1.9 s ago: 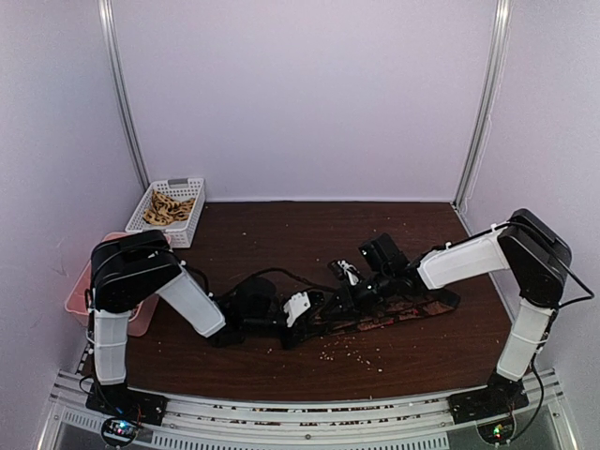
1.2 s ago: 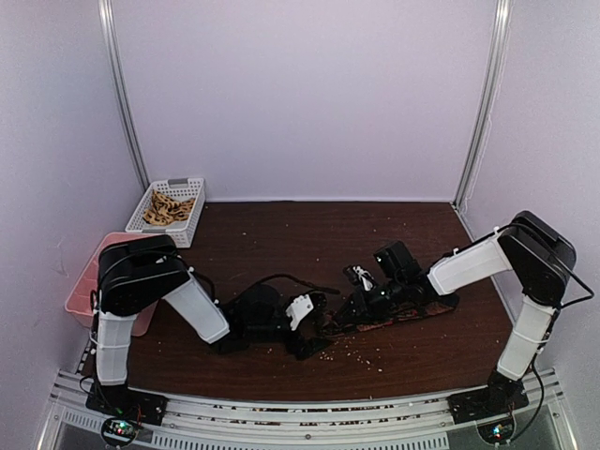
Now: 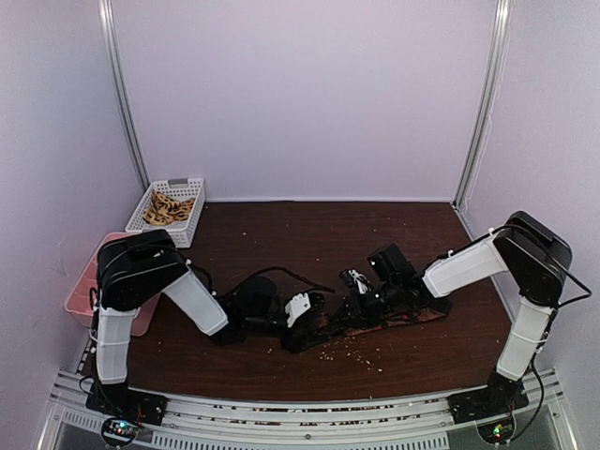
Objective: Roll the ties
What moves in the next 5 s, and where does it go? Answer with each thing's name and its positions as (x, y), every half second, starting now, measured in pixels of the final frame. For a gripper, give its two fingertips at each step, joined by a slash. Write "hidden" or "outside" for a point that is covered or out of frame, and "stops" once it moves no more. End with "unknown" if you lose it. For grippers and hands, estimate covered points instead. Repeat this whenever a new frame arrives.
robot's left gripper: (321, 317)/(327, 341) (313, 315)/(323, 338) (328, 316)/(335, 329) (328, 323)/(332, 332) (330, 323)/(334, 334) (319, 315)/(332, 346) (339, 315)/(349, 336) (331, 327)/(334, 338) stops
robot's right gripper: (331, 324)/(331, 324) (335, 325)/(335, 325) (335, 325)/(335, 325) (333, 311)/(345, 316) (327, 321)/(330, 322) (337, 322)/(338, 322) (341, 322)/(341, 322) (335, 324)/(343, 327) (329, 324)/(336, 325) (337, 325)/(344, 326) (336, 328)/(336, 328)

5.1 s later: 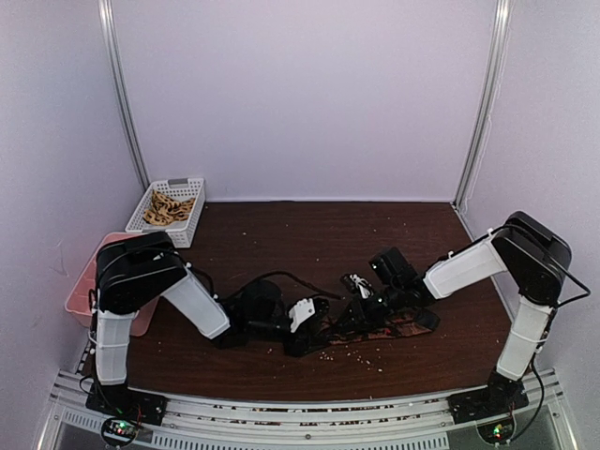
robot's left gripper: (324, 324)/(329, 344) (312, 324)/(319, 344) (325, 318)/(334, 338) (329, 328)/(332, 338) (337, 330)/(339, 341) (338, 331)/(339, 342) (334, 326)/(338, 347) (318, 319)/(326, 348) (341, 317)/(355, 348) (343, 325)/(350, 341) (331, 321)/(342, 348)
robot's right gripper: (336, 329)/(336, 329) (336, 329)/(336, 329) (336, 329)/(336, 329) (333, 328)/(336, 328) (344, 326)/(348, 327) (340, 318)/(349, 321) (342, 324)/(343, 324) (354, 327)/(354, 327) (356, 327)/(356, 327) (352, 330)/(353, 330) (350, 332)/(350, 332)

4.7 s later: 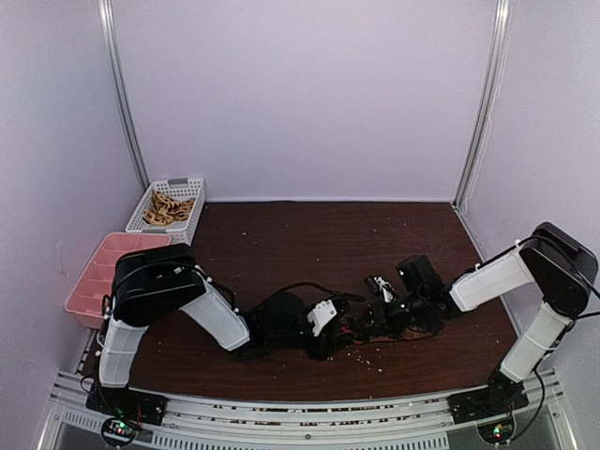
dark red patterned tie: (384, 328) (383, 325) (377, 323) (376, 323) (375, 323) (375, 323) (375, 323) (372, 323) (367, 323) (365, 325) (361, 330)
robot's left gripper: (339, 319)/(350, 342) (334, 321)/(345, 348) (338, 322)/(343, 334) (339, 326)/(343, 336) (338, 327)/(341, 337) (338, 327)/(341, 337) (337, 327)/(340, 337) (330, 323)/(337, 344) (323, 316)/(336, 343) (344, 317)/(353, 329) (335, 330)/(338, 340)
robot's right gripper: (353, 330)/(353, 330) (348, 331)/(348, 331) (340, 330)/(340, 330) (350, 327)/(359, 329) (338, 328)/(346, 333) (338, 317)/(346, 322) (332, 319)/(338, 323) (339, 321)/(339, 321) (348, 321)/(348, 321) (350, 321)/(350, 321) (355, 322)/(362, 325)

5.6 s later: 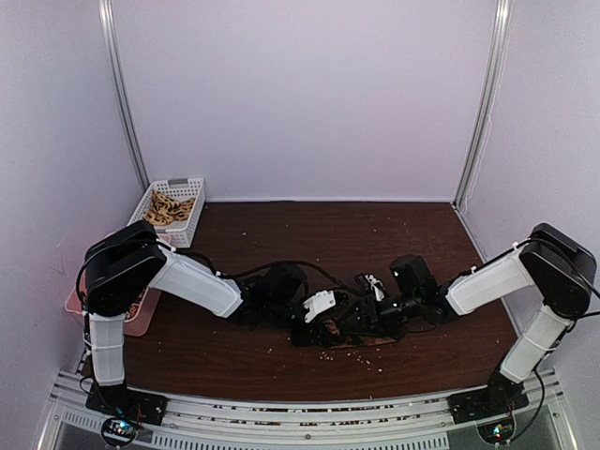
robot's left gripper: (331, 329)/(333, 339) (330, 329)/(332, 339) (326, 322)/(332, 341) (320, 323)/(327, 346) (332, 322)/(339, 342) (333, 327)/(337, 338) (329, 324)/(334, 334) (333, 325)/(338, 335) (338, 325)/(342, 335) (332, 319)/(341, 341) (333, 310)/(347, 338)
robot's right gripper: (337, 326)/(345, 331) (331, 324)/(335, 327) (334, 326)/(334, 326) (340, 329)/(340, 329) (344, 331)/(344, 331) (350, 322)/(353, 324) (352, 331)/(353, 331) (350, 329)/(355, 331) (338, 319)/(346, 323) (342, 321)/(343, 321) (354, 322)/(354, 322)

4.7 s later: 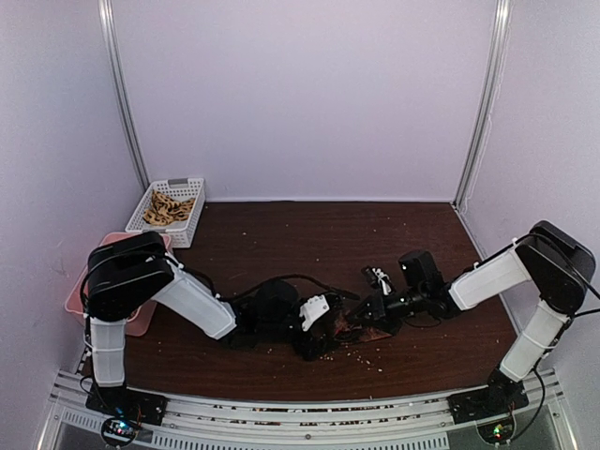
dark red patterned tie: (362, 327) (362, 326) (361, 325) (360, 325) (357, 327) (358, 327) (359, 325) (360, 324) (358, 324) (352, 329) (346, 334)
robot's left gripper: (328, 317)/(339, 345) (334, 313)/(349, 340) (341, 312)/(356, 338) (350, 321)/(356, 332) (346, 325)/(352, 336) (343, 322)/(353, 340) (331, 316)/(348, 343) (342, 311)/(359, 336) (339, 314)/(355, 341) (352, 317)/(360, 332) (339, 329)/(343, 339)
robot's right gripper: (349, 321)/(350, 322) (355, 322)/(355, 322) (360, 322)/(361, 322) (361, 323)/(366, 324) (348, 318)/(358, 320) (346, 321)/(347, 321) (357, 319)/(358, 319) (361, 320)/(362, 320) (360, 321)/(360, 321) (358, 321)/(358, 321) (361, 315)/(369, 317)

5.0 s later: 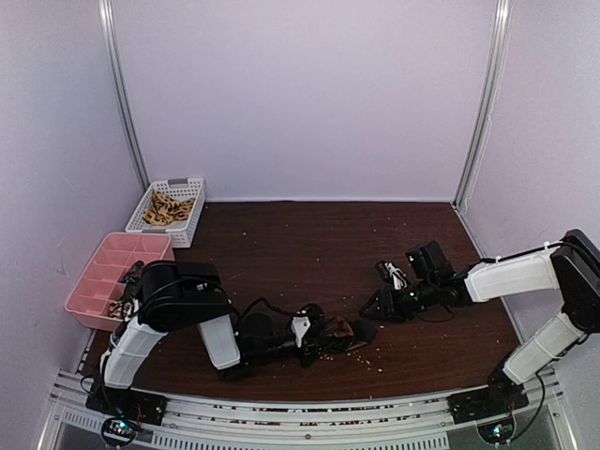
dark red patterned tie: (346, 335) (346, 335) (346, 336) (349, 341) (342, 341) (339, 338) (335, 337) (333, 336) (331, 336) stops
robot's left gripper: (338, 330)/(342, 339) (338, 331)/(341, 340) (337, 331)/(340, 340) (339, 334)/(342, 343) (335, 329)/(339, 339) (329, 326)/(334, 336) (330, 326)/(335, 335) (322, 319)/(329, 328) stops
robot's right gripper: (360, 315)/(368, 317) (339, 313)/(347, 315) (335, 324)/(335, 324) (346, 329)/(346, 329) (344, 333)/(344, 333) (343, 331)/(343, 331) (347, 333)/(347, 333) (343, 333)/(343, 333) (349, 327)/(355, 327) (345, 327)/(354, 329) (340, 343)/(348, 344)

